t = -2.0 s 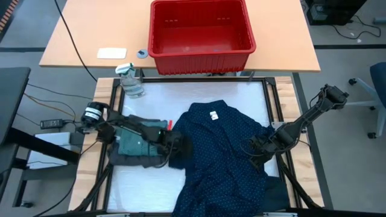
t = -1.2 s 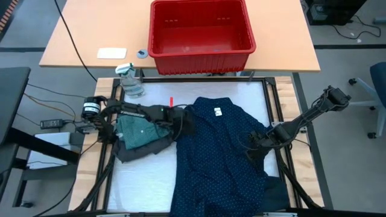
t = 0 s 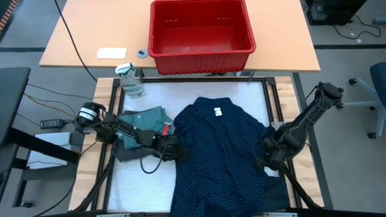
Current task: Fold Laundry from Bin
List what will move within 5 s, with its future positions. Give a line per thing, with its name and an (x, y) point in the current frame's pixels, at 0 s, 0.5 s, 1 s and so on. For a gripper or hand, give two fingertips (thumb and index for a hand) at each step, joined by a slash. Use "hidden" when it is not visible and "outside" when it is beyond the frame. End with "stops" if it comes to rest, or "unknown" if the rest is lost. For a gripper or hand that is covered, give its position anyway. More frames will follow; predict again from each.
navy dotted shirt: (220, 162) (220, 162) (220, 162) (220, 162) (218, 164) (216, 143) (215, 123) (219, 104) (224, 97) (223, 101) (219, 116)
robot's left gripper: (177, 158)/(182, 159) (172, 158)/(178, 159) (176, 157)/(184, 158) (184, 157)/(185, 157) (185, 160)/(185, 160) (168, 134)/(168, 134) (150, 118)/(150, 118) (148, 98)/(148, 98) (159, 69)/(159, 69) (167, 107)/(167, 107) (160, 154)/(160, 154)
robot's right gripper: (264, 165)/(271, 163) (263, 160)/(270, 159) (257, 163)/(263, 161) (251, 157)/(254, 156) (250, 157)/(250, 157) (259, 128)/(259, 128) (268, 106)/(268, 106) (294, 63)/(294, 63) (299, 53)/(299, 53) (264, 114)/(264, 114) (258, 166)/(258, 166)

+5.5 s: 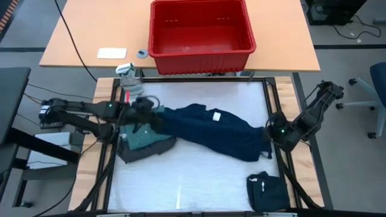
navy dotted shirt: (216, 130) (214, 124) (216, 117) (217, 118) (218, 118) (215, 130) (212, 141) (211, 144) (210, 148) stops
robot's left gripper: (159, 117)/(159, 117) (165, 97)/(165, 98) (171, 87)/(173, 88) (175, 87)/(179, 91) (191, 115)/(194, 119) (186, 111)/(189, 115) (186, 113)/(188, 118) (197, 154)/(197, 160) (187, 181)/(185, 190) (194, 182)/(188, 194) (197, 179)/(194, 188)
robot's right gripper: (263, 132)/(263, 132) (261, 122)/(261, 122) (265, 113)/(267, 113) (254, 113)/(258, 113) (243, 120)/(245, 119) (237, 148)/(239, 148) (219, 154)/(220, 153) (226, 166)/(227, 165) (228, 188)/(227, 182) (232, 196)/(224, 182) (222, 190)/(220, 181)

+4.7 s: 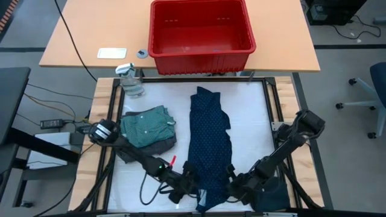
navy dotted shirt: (209, 149) (208, 149) (208, 142) (209, 137) (209, 137) (209, 137) (209, 137) (209, 137) (208, 137) (208, 144) (208, 164)
robot's left gripper: (197, 180)/(191, 193) (195, 188)/(194, 190) (201, 160)/(201, 160) (195, 140)/(195, 142) (197, 122)/(199, 128) (194, 159)/(192, 166) (196, 162)/(194, 174) (204, 153)/(203, 166) (198, 163)/(196, 175) (197, 168)/(197, 169) (205, 160)/(205, 160)
robot's right gripper: (229, 194)/(222, 181) (222, 187)/(221, 186) (221, 168)/(221, 168) (221, 150)/(222, 148) (220, 137)/(220, 133) (228, 167)/(227, 162) (228, 175)/(225, 166) (228, 164)/(226, 155) (228, 173)/(226, 165) (225, 171)/(225, 170) (228, 167)/(228, 166)

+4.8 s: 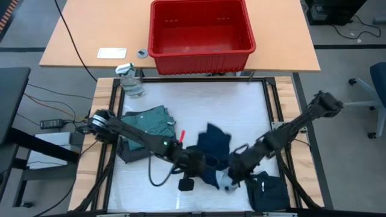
navy dotted shirt: (213, 157) (207, 166) (208, 164) (209, 162) (214, 160) (221, 161) stops
small dark garment with white tag: (268, 192) (268, 192) (268, 192) (268, 192) (268, 192) (268, 192) (268, 192) (268, 192) (266, 192) (261, 188) (248, 175)
robot's left gripper: (199, 175)/(199, 176) (203, 147)/(203, 147) (217, 136)/(217, 139) (211, 150)/(209, 155) (204, 159)/(204, 165) (201, 163)/(203, 168) (205, 162)/(207, 167) (205, 163)/(207, 167) (204, 161)/(206, 165) (205, 153)/(208, 157) (209, 147)/(211, 151)
robot's right gripper: (232, 184)/(232, 183) (231, 156)/(231, 156) (228, 161)/(230, 160) (220, 147)/(222, 145) (216, 154)/(217, 153) (229, 160)/(230, 160) (261, 181)/(262, 172) (260, 189)/(261, 176) (256, 187)/(259, 176) (257, 184)/(258, 182) (249, 168)/(249, 166)

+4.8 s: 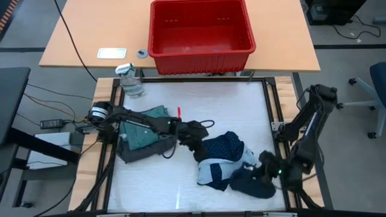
navy dotted shirt: (224, 160) (224, 160) (226, 160) (227, 161) (228, 163) (232, 166) (245, 174) stops
folded green shirt: (147, 127) (147, 127) (147, 127) (147, 127) (147, 127) (147, 127) (147, 127) (143, 137) (139, 148) (140, 151) (144, 148)
folded dark grey garment: (145, 137) (145, 137) (145, 137) (145, 137) (145, 137) (145, 137) (145, 137) (142, 146) (138, 157) (138, 161) (141, 159)
small dark garment with white tag: (253, 181) (241, 166) (235, 158) (231, 155) (231, 157) (236, 159) (249, 169) (252, 171) stops
robot's left gripper: (207, 152)/(210, 156) (209, 142)/(211, 146) (210, 141)/(212, 145) (212, 141)/(214, 145) (203, 126)/(205, 130) (177, 121)/(181, 125) (164, 133)/(166, 136) (155, 136)/(156, 138) (147, 158)/(147, 159) (150, 162)/(150, 162) (165, 96)/(170, 97)
robot's right gripper: (252, 176)/(252, 175) (241, 159)/(241, 157) (221, 153)/(222, 153) (227, 152)/(232, 148) (223, 151)/(227, 145) (227, 160)/(231, 156) (237, 164)/(240, 160) (221, 125)/(224, 122) (223, 88)/(228, 85) (225, 58)/(229, 56) (221, 47)/(225, 45)

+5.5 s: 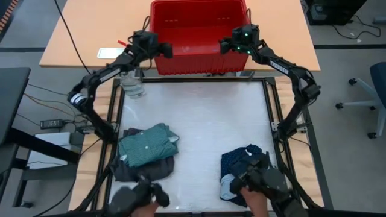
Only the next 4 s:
red plastic bin: (201, 36) (204, 38) (206, 45) (207, 49) (206, 51) (205, 53) (204, 54) (204, 54) (203, 44)
bright blue cloth: hidden (226, 61) (229, 69) (230, 73) (230, 73) (231, 72) (233, 72) (239, 98) (234, 83)
hand on the left: (157, 203)/(145, 196) (163, 213)/(151, 207) outside outside outside outside outside outside outside
hand on the right: (242, 189)/(256, 183) (251, 208)/(264, 202) outside (246, 195)/(257, 188) (247, 193)/(258, 187) outside outside outside outside
robot's left gripper: (167, 44)/(172, 45) (171, 56)/(176, 58) (174, 77)/(179, 79) (176, 80)/(180, 82) (177, 84)/(181, 87) (181, 76)/(186, 79) (200, 84)/(202, 89) (203, 98)/(203, 103) (191, 87)/(193, 92)
robot's right gripper: (218, 41)/(222, 39) (223, 59)/(227, 58) (231, 75)/(235, 74) (225, 58)/(230, 55) (222, 74)/(228, 69) (226, 60)/(226, 60) (230, 43)/(230, 43) (238, 93)/(238, 92) (226, 77)/(226, 76)

